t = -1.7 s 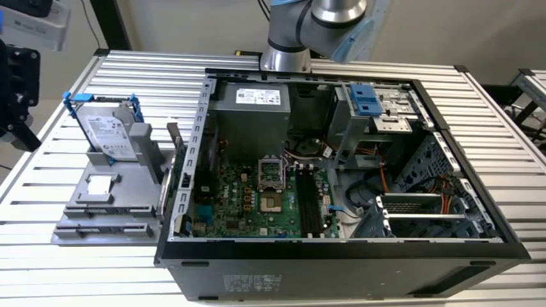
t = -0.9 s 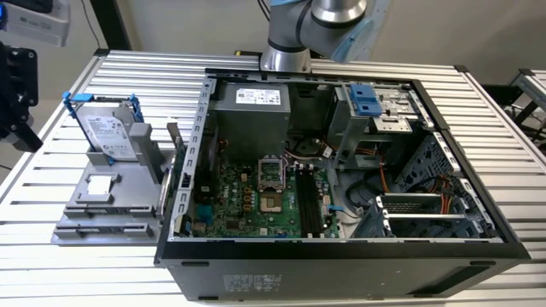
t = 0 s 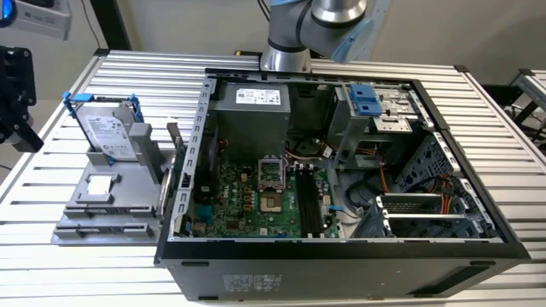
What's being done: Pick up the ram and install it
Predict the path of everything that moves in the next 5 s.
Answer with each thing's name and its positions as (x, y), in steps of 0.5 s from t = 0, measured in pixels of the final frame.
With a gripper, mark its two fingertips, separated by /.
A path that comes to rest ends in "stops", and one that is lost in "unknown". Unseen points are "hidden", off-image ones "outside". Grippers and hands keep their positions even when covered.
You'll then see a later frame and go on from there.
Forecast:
gripper: (31, 145)/(31, 145) (34, 145)/(34, 145) (35, 145)/(35, 145) (35, 143)/(35, 143) (36, 143)/(36, 143) (36, 143)/(36, 143) (41, 108)/(14, 167) (41, 108)/(14, 167) (41, 108)/(14, 167) (42, 110)/(15, 168) (46, 113)/(18, 172)

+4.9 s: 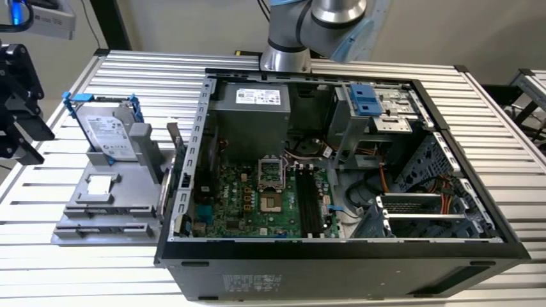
gripper: (46, 113)/(18, 172) (47, 114)/(20, 173) (54, 119)/(28, 177) (58, 124)/(33, 182) (61, 127)/(36, 185) (63, 130)/(39, 187) (64, 132)/(40, 189) (65, 133)/(41, 190) (67, 137)/(44, 194) (70, 141)/(47, 197) (73, 145)/(51, 201)

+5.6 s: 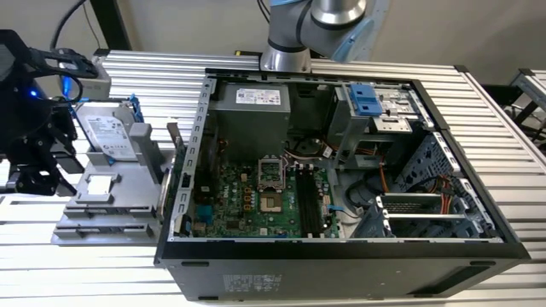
gripper: (76, 150)/(55, 206) (79, 155)/(59, 210) (82, 159)/(62, 213) (84, 162)/(66, 216) (87, 166)/(69, 220) (89, 170)/(72, 223) (91, 173)/(75, 226) (94, 177)/(77, 229) (96, 180)/(80, 232) (97, 182)/(82, 234) (98, 185)/(83, 237)

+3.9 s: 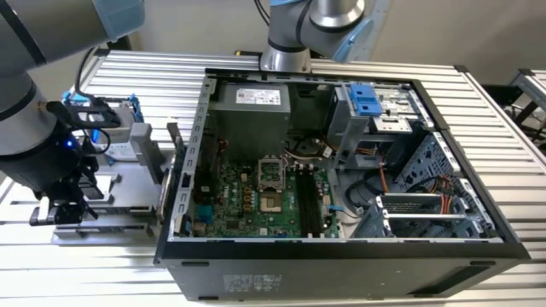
gripper: (95, 179)/(79, 231) (97, 182)/(82, 234) (98, 185)/(82, 236) (100, 187)/(83, 239) (100, 189)/(83, 240) (104, 192)/(88, 243) (105, 194)/(89, 245) (108, 196)/(90, 247) stops

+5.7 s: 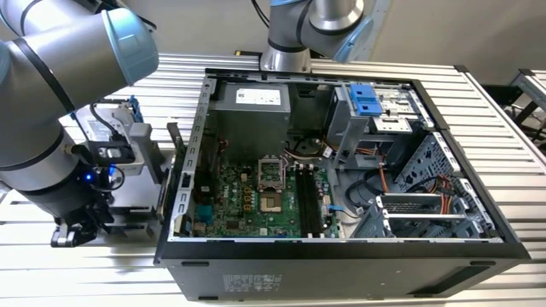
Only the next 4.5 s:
RAM stick: (102, 229) (102, 229) (103, 228) (103, 227) (103, 227) (102, 225) (101, 223) (100, 221) stops
gripper: (108, 200)/(90, 250) (108, 200)/(90, 251) (102, 227)/(102, 227) (102, 228)/(102, 228) (102, 228)/(102, 228) (102, 228)/(102, 228) (100, 225)/(100, 225) (98, 223)/(98, 223) (96, 220)/(96, 220) (93, 217)/(93, 217)

